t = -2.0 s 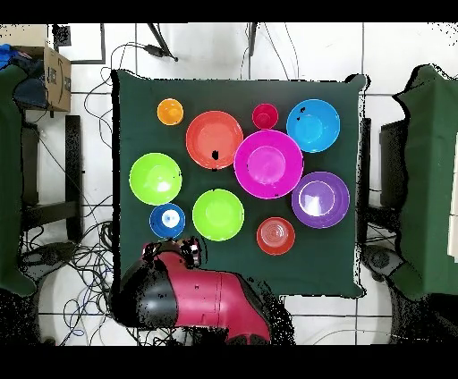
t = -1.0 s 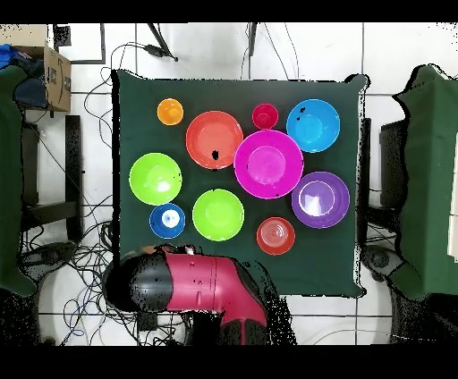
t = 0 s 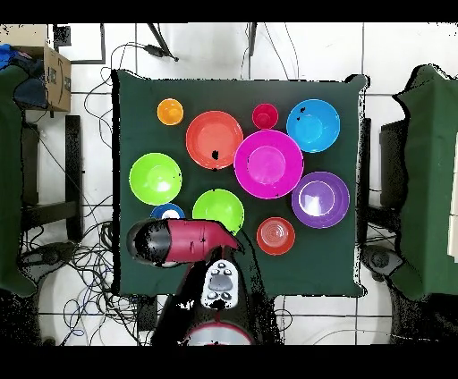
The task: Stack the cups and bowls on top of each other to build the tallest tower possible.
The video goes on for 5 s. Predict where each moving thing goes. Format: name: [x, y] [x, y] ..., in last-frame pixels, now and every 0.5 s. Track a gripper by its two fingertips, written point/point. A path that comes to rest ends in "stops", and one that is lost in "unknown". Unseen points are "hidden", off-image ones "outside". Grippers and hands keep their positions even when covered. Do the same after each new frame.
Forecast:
gripper: [173, 237]/[187, 236] [171, 230]/[185, 229] [168, 211]/[181, 210] [166, 205]/[179, 204] [167, 212]/[180, 211] [168, 207]/[182, 206] [174, 178]/[188, 178] [177, 148]/[191, 148] [179, 142]/[192, 142] [178, 140]/[191, 140] [175, 136]/[188, 135]

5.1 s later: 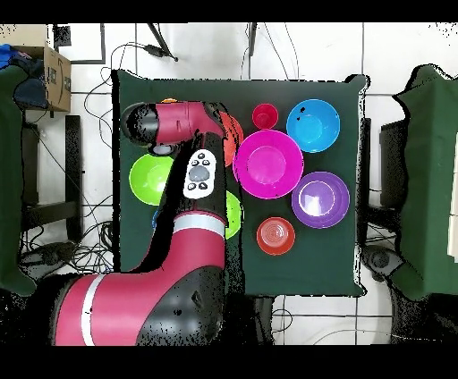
gripper: [174, 134]/[187, 133] [174, 121]/[187, 120] [176, 116]/[189, 115] [174, 112]/[188, 111] [174, 121]/[188, 120] [175, 133]/[189, 132] [175, 131]/[189, 130] [177, 119]/[191, 119] [176, 113]/[191, 112] [171, 106]/[186, 105] [176, 94]/[190, 94]

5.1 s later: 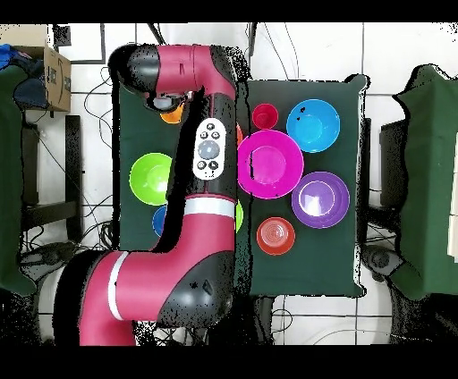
gripper: [176, 94]/[191, 94] [182, 98]/[196, 99] [185, 110]/[199, 110] [185, 113]/[198, 113] [183, 112]/[197, 113] [175, 112]/[189, 112] [167, 110]/[181, 110] [167, 112]/[180, 112] [167, 112]/[181, 112] [167, 109]/[180, 109] [167, 109]/[180, 108]

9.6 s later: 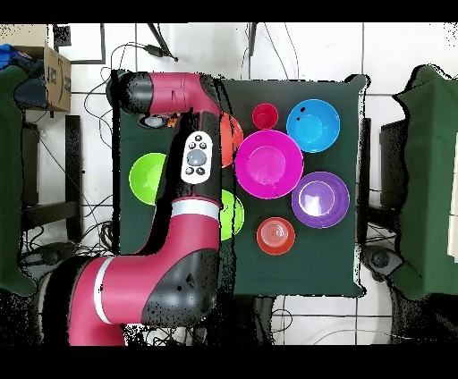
gripper: [165, 110]/[178, 110] [164, 111]/[178, 111] [162, 110]/[176, 109] [160, 108]/[174, 108] [160, 108]/[173, 107] [162, 108]/[176, 108] [166, 106]/[180, 106] [171, 103]/[185, 103] [176, 102]/[190, 102] [179, 103]/[193, 103] [182, 108]/[196, 108]

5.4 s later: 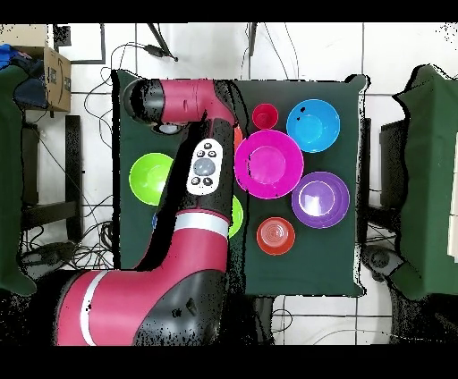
small orange cup: hidden hidden hidden hidden [175, 113] [174, 110] [174, 106] [173, 102] [173, 101] hidden hidden
gripper: [183, 110]/[196, 110] [182, 110]/[196, 110] [180, 107]/[194, 107] [183, 113]/[196, 113] [184, 120]/[198, 120] [182, 120]/[195, 120] [177, 115]/[190, 115] [174, 108]/[188, 108] [173, 100]/[187, 100] [172, 99]/[185, 99] [175, 102]/[188, 101]

